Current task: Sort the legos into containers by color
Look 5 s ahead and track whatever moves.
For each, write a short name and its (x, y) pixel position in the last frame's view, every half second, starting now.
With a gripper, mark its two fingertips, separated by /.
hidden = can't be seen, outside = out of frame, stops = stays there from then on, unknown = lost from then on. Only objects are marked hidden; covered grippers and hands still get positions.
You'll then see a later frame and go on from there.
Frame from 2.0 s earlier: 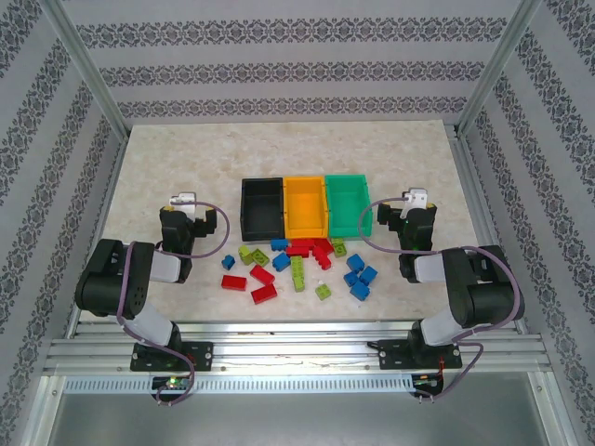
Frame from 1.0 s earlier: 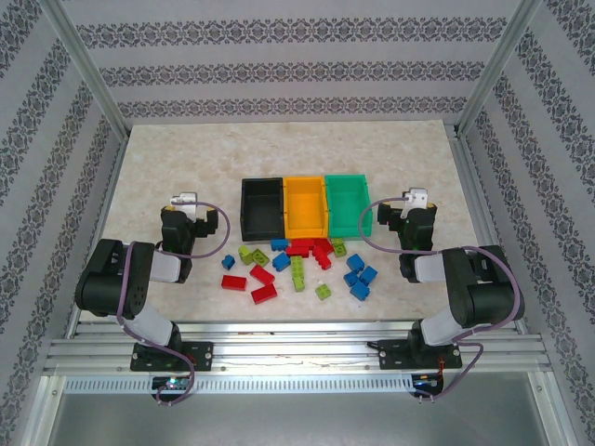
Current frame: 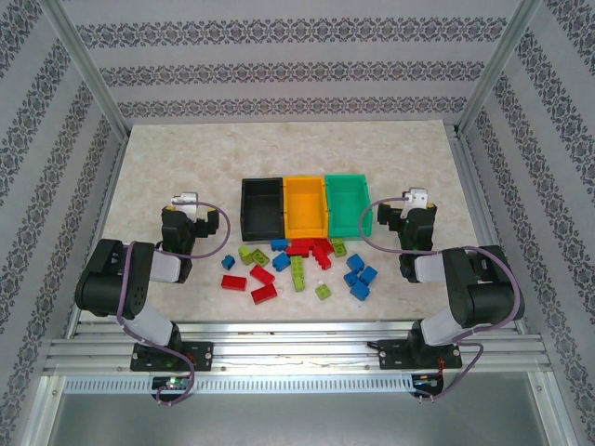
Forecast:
black bin: (262, 209) (262, 209) (262, 209) (259, 208) (261, 195) stops
orange bin: (305, 207) (305, 207) (305, 207) (301, 205) (303, 192) stops
green bin: (348, 206) (348, 206) (348, 206) (344, 203) (345, 189) stops
robot's left gripper: (178, 206)/(210, 208) (166, 199)/(200, 198) (202, 205)/(225, 200) (236, 225)/(247, 220) (241, 203)/(252, 197) (219, 212)/(237, 206) (206, 226)/(222, 218) (203, 222)/(219, 213) stops
robot's right gripper: (388, 200)/(421, 203) (387, 193)/(422, 194) (374, 205)/(392, 209) (360, 226)/(370, 229) (350, 203)/(363, 206) (322, 220)/(338, 218) (248, 261)/(262, 253) (238, 256)/(249, 249) (245, 249)/(250, 246) (348, 173)/(354, 173) (342, 188)/(353, 189)

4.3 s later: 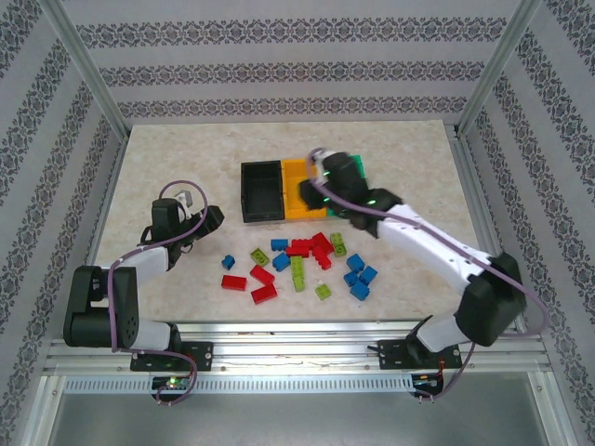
small lime green brick: (339, 250) (339, 250) (339, 250) (339, 250) hidden hidden hidden hidden hidden hidden (337, 192)
robot's right gripper: (301, 189)/(306, 188) (347, 184)/(353, 185) (341, 190)/(355, 191) (338, 243)/(352, 242) (333, 253)/(346, 251) (339, 247)/(349, 245) (350, 188)/(361, 189) (340, 196)/(355, 196) (335, 238)/(349, 236) (330, 237)/(343, 236) (340, 233)/(348, 233)

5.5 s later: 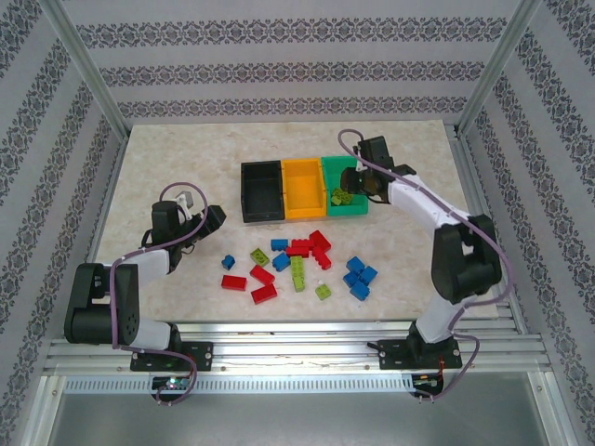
small lime green brick: (337, 192) hidden hidden (339, 188) (339, 188) hidden hidden hidden (337, 174) stops
small lime green brick: (298, 283) (298, 283) hidden hidden hidden hidden hidden hidden hidden hidden (351, 177)
robot's right gripper: (346, 182)/(355, 183) (337, 192)/(350, 193) (307, 256)/(320, 253) (293, 285)/(305, 281) (292, 286)/(300, 283) (325, 216)/(334, 216) (341, 195)/(349, 196) (337, 178)/(345, 179) (339, 173)/(353, 174) (334, 194)/(348, 193) (328, 259)/(341, 255)

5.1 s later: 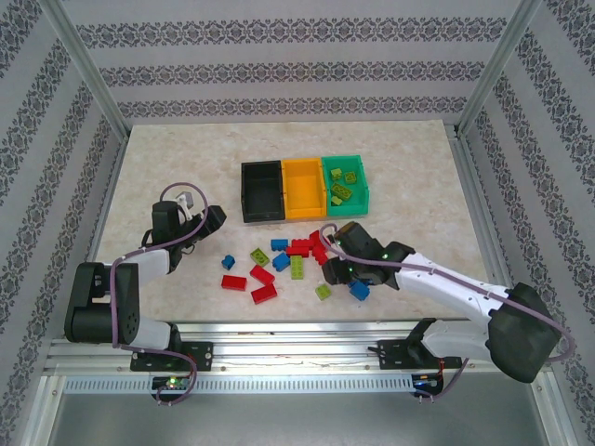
small lime green brick: (323, 292) hidden hidden hidden hidden hidden (349, 190) stops
robot's right gripper: (328, 271)/(341, 267) (323, 294)/(336, 289) (312, 293)/(327, 287) (311, 293)/(321, 289) (329, 218)/(338, 218) (347, 178)/(357, 178) (343, 176)/(359, 175) (324, 205)/(339, 201) (299, 262)/(313, 257) (288, 272)/(303, 266) (291, 271)/(302, 267)

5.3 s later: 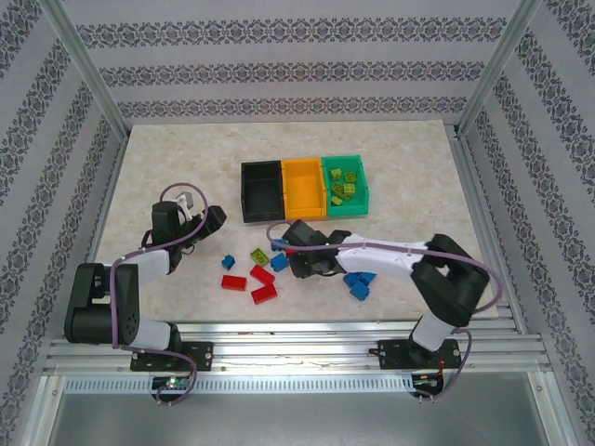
robot's left gripper: (207, 222)/(223, 212) (207, 223)/(223, 213) (207, 223)/(223, 213) (207, 223)/(223, 213) (209, 224)/(224, 215) (236, 246)/(257, 244) (243, 257)/(266, 263) (247, 252)/(268, 262) (254, 254)/(268, 261) (258, 237)/(270, 243) (299, 189)/(312, 193)
robot's right gripper: (298, 265)/(307, 262) (337, 194)/(347, 193) (334, 183)/(344, 183) (333, 189)/(348, 188) (338, 227)/(353, 225) (339, 236)/(354, 235) (337, 234)/(352, 233) (337, 236)/(352, 234) (338, 235)/(353, 234) (340, 234)/(355, 234) (364, 227)/(379, 231)

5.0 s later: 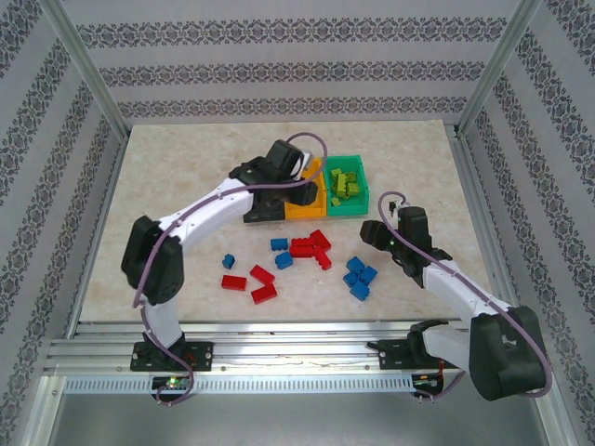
blue brick: (355, 266) (355, 266) (355, 266) (355, 266) (355, 266) (354, 263) (348, 253) hidden hidden (298, 190) (298, 190)
robot's left gripper: (298, 190)/(311, 193) (332, 166)/(347, 169) (327, 179)/(346, 183) (289, 204)/(310, 209) (241, 216)/(264, 218) (235, 229)/(256, 231) (234, 233)/(255, 235) stops
robot's right gripper: (364, 227)/(379, 231) (361, 225)/(374, 230) (360, 226)/(374, 230) (354, 237)/(369, 240) (348, 258)/(365, 259) (346, 266)/(361, 264) (335, 239)/(346, 238) (296, 184)/(306, 183) (300, 182)/(314, 181) (315, 226)/(330, 223) (354, 276)/(374, 277)

